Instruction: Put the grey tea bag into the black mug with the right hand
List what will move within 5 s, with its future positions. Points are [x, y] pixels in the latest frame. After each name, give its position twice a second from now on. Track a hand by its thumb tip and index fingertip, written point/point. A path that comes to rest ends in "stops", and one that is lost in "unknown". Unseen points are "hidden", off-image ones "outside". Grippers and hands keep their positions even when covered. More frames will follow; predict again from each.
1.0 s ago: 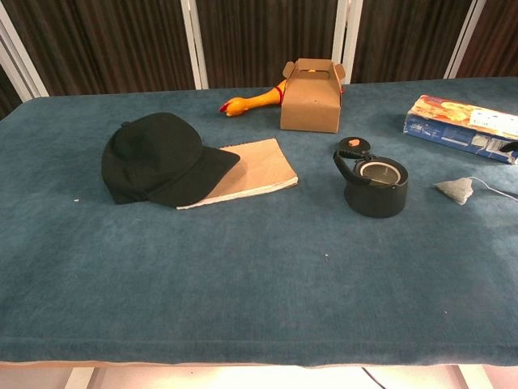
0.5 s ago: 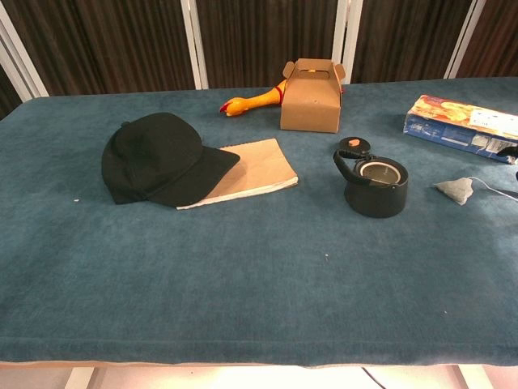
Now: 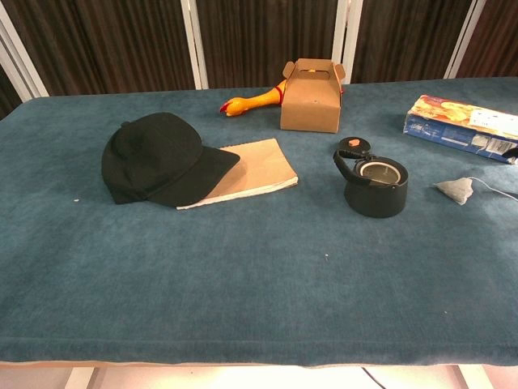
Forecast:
grey tea bag: [456, 190] [456, 190] [456, 190] [454, 189] [435, 165] [398, 155] [390, 167] [382, 173] stops
right robot hand: [516, 207]/[516, 197] [516, 207]/[516, 203] [516, 172]/[516, 164] [516, 111]/[516, 103] [474, 56]/[477, 49] [431, 53]/[435, 47] [419, 75]/[422, 68] [416, 104]/[418, 98] [432, 154]/[434, 148] [454, 192]/[453, 185] [467, 189]/[427, 160]

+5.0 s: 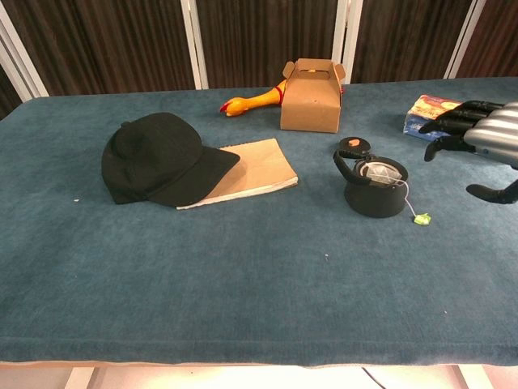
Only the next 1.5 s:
right robot hand: [467, 189]/[427, 160] [435, 189]/[407, 167] [415, 195]/[390, 174] [419, 182]/[390, 158]

